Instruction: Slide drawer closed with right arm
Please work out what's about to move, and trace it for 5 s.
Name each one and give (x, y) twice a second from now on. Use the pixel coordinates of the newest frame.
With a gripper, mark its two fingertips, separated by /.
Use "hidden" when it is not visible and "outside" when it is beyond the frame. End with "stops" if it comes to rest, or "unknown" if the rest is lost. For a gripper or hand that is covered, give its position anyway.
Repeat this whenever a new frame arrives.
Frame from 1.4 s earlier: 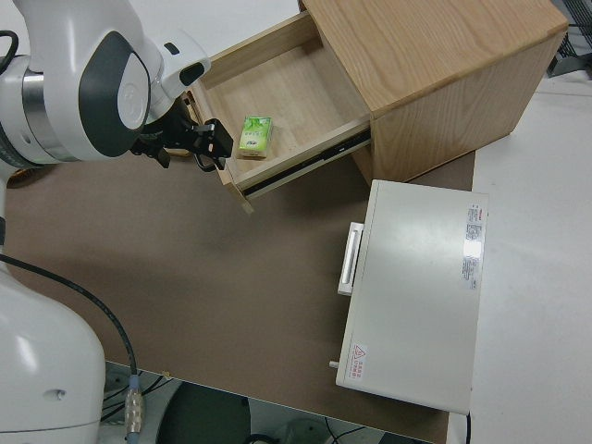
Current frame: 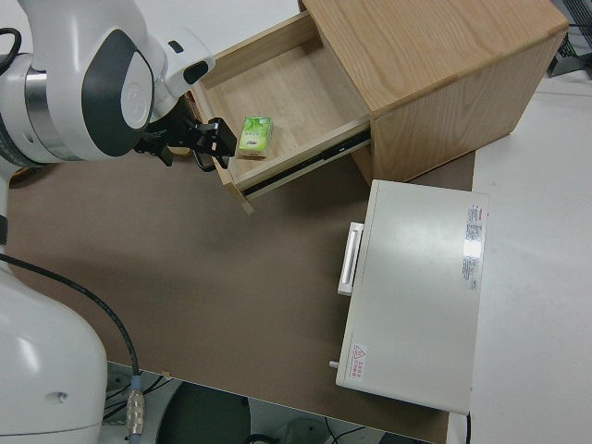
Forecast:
black robot gripper: (169, 165)/(225, 167) (171, 165)/(225, 168) (172, 166)/(226, 168) (184, 169)/(215, 170) (196, 173)/(204, 172) (169, 183)/(174, 180) (153, 187)/(159, 184) (153, 185)/(159, 181) (155, 182)/(162, 179) (169, 177)/(176, 173) (189, 170)/(195, 166)

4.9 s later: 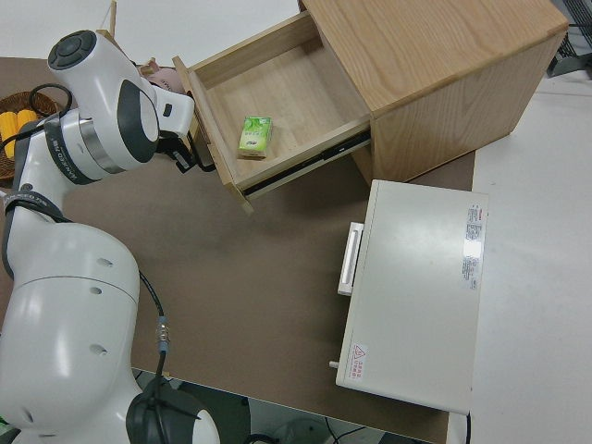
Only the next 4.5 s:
wooden drawer with black handle: (272, 111) (312, 92) (352, 74) (375, 63) (396, 54) stops
small green tissue pack: (255, 136) (296, 116) (338, 96) hidden hidden hidden hidden hidden hidden hidden
black robot gripper: (182, 172)/(189, 168) (229, 154)/(236, 150) (277, 136)/(283, 132) (302, 130)/(308, 127) (324, 127)/(330, 123) (327, 124)/(334, 120) (328, 121)/(335, 117) (283, 130)/(306, 129) (238, 139)/(277, 140) (195, 148)/(251, 150)

